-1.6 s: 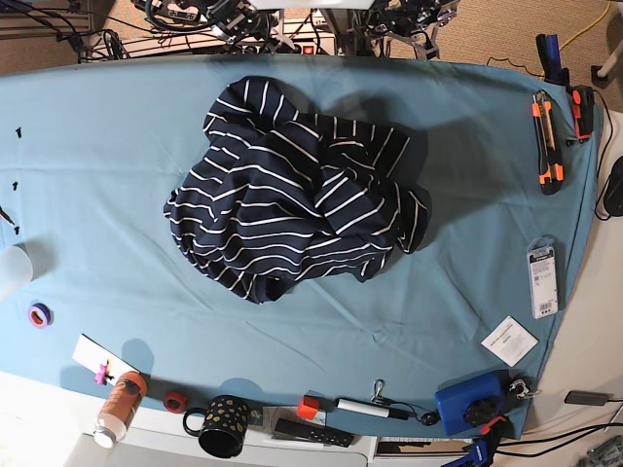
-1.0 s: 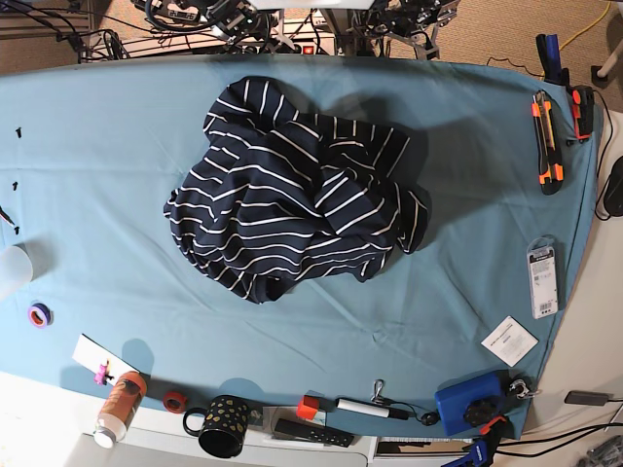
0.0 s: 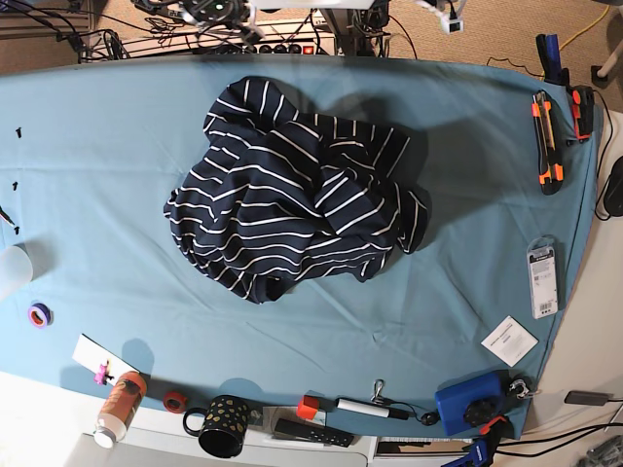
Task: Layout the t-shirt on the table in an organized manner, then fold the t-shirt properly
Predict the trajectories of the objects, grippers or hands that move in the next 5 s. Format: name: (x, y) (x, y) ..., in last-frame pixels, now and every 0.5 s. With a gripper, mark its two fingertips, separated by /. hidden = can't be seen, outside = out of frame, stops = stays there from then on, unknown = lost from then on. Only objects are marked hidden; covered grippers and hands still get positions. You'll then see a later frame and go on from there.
navy striped t-shirt: (289, 195) (289, 195) (289, 195) (289, 195) (289, 195) (289, 195) (289, 195) (286, 197) (277, 201) (268, 206) (253, 209)
robot's left gripper: (430, 3)/(429, 3) outside outside (468, 35)/(466, 35) (479, 101)/(474, 99) (493, 114)/(462, 105) (494, 119)/(463, 110) (494, 120)/(463, 110) (495, 122)/(464, 113) (479, 130)/(448, 117) (407, 154)/(377, 137)
robot's right gripper: (246, 1)/(245, 1) outside outside (194, 67)/(194, 67) (173, 146)/(173, 146) (201, 166)/(177, 183) (305, 187)/(284, 210) (330, 204)/(325, 210) (282, 292)/(281, 293) (139, 353)/(137, 353) (69, 294)/(67, 294)

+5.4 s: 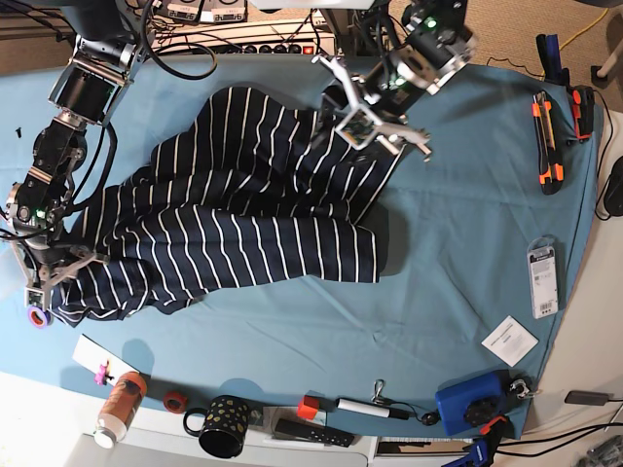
navy striped t-shirt: (234, 207) (232, 207) (232, 207) (232, 213) (236, 244) (241, 266) (249, 265) stops
robot's left gripper: (344, 172)/(318, 150) (335, 231)/(315, 207) (296, 235)/(282, 208) (303, 291)/(302, 289) (323, 428)/(322, 427) (381, 430)/(345, 407) (351, 382)/(324, 354) (363, 369)/(332, 343) (412, 265)/(380, 244) (416, 243)/(384, 224) (411, 266)/(378, 247)
robot's right gripper: (76, 268)/(63, 265) (93, 282)/(81, 279) (60, 254)/(51, 249) (60, 206)/(51, 200) (60, 206)/(52, 200) (61, 206)/(52, 201) (61, 207)/(52, 202) (64, 207)/(55, 203) (123, 223)/(111, 222) (136, 287)/(135, 287) (114, 341)/(100, 341)

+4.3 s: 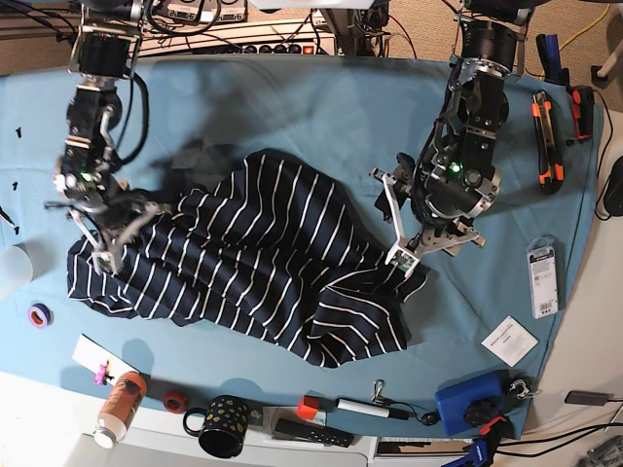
navy striped t-shirt: (251, 265) (252, 266) (253, 267) (253, 268) (255, 268) (271, 256) (290, 239) (306, 223) (315, 213) stops
robot's left gripper: (423, 244)/(391, 224) (407, 251)/(374, 231) (416, 281)/(385, 264) (423, 295)/(392, 282) (415, 275)/(413, 274) (447, 251)/(444, 251) (483, 150)/(480, 150) (509, 138)/(505, 137) (516, 145)/(493, 143) (515, 151)/(492, 150) (516, 152)/(492, 151)
robot's right gripper: (143, 232)/(142, 232) (105, 359)/(104, 359) (114, 333)/(99, 333) (110, 330)/(95, 329) (53, 283)/(40, 277) (91, 206)/(79, 203) (110, 207)/(99, 206) (125, 221)/(114, 221) (183, 235)/(170, 238) (197, 368)/(196, 368) (190, 366)/(178, 369)

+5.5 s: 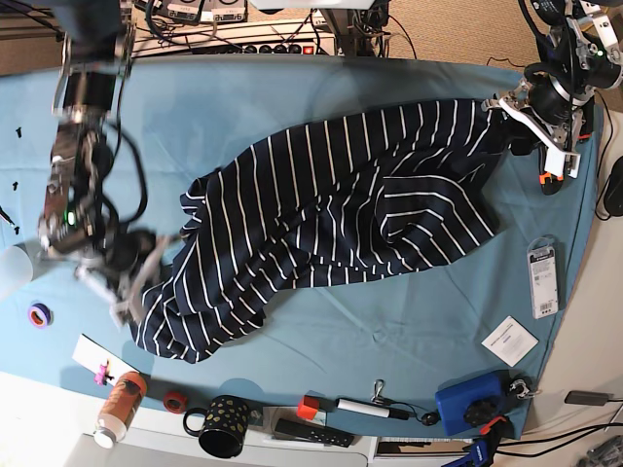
navy striped t-shirt: (317, 212) (317, 212) (317, 212) (317, 212) (319, 214) (309, 207) (298, 201) (297, 202) stops
robot's left gripper: (517, 156)/(494, 155) (517, 156)/(494, 155) (517, 156)/(493, 155) (517, 156)/(494, 155) (518, 158)/(495, 157) (518, 158)/(494, 157) (512, 160)/(489, 156) (486, 193)/(461, 182) (406, 197)/(384, 177) (411, 201)/(391, 183) (438, 282)/(437, 281)
robot's right gripper: (167, 269)/(156, 272) (160, 183)/(146, 192) (184, 182)/(167, 195) (190, 191)/(182, 196) (179, 224)/(178, 225) (125, 232)/(123, 233) (88, 201)/(86, 201) (73, 188)/(72, 188) stops

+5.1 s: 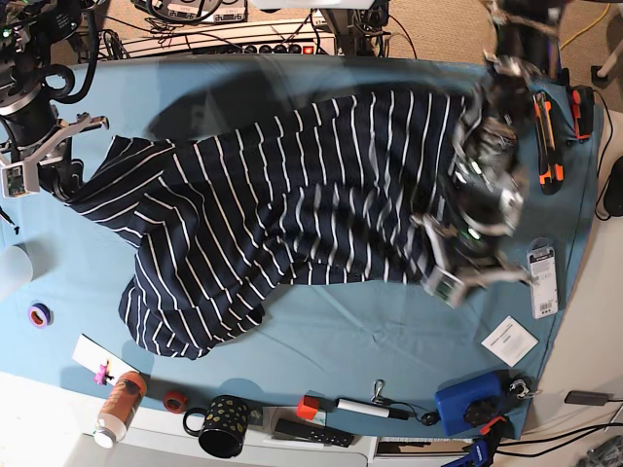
navy striped t-shirt: (297, 207) (305, 227) (305, 224) (305, 223) (305, 223) (305, 223) (302, 226) (307, 216) (312, 205) stops
robot's left gripper: (463, 305)/(461, 304) (525, 331)/(513, 328) (526, 347)/(497, 342) (526, 226)/(498, 219) (500, 152)/(474, 143) (500, 155)/(476, 150) (494, 156)/(493, 156) (534, 149)/(533, 149) (558, 143)/(557, 143) (558, 145)/(557, 145) (568, 146)/(548, 144)
robot's right gripper: (73, 186)/(72, 187) (73, 188)/(72, 188) (73, 188)/(72, 188) (64, 185)/(63, 186) (64, 185)/(63, 185) (65, 185)/(64, 186) (50, 177)/(49, 177) (108, 119)/(107, 120) (119, 111)/(118, 111) (72, 131)/(61, 135) (111, 210)/(102, 211)

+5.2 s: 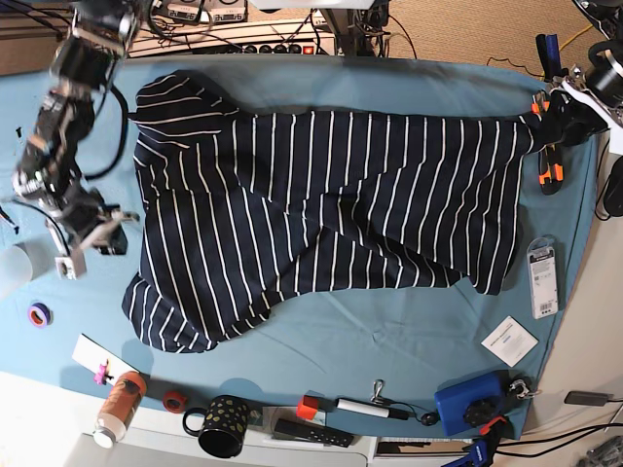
robot's left gripper: (568, 146)/(548, 144) (573, 160)/(554, 158) (573, 159)/(554, 158) (573, 159)/(554, 158) (573, 160)/(554, 159) (576, 164)/(558, 163) stops
robot's right gripper: (128, 239)/(120, 239) (208, 248)/(208, 248) (213, 281)/(212, 281) (197, 236)/(182, 245) (140, 249)/(127, 247) (185, 256)/(175, 254) (122, 373)/(121, 373) (157, 344)/(140, 343) (136, 283)/(121, 280) (183, 270)/(169, 264) (195, 272)/(194, 272)

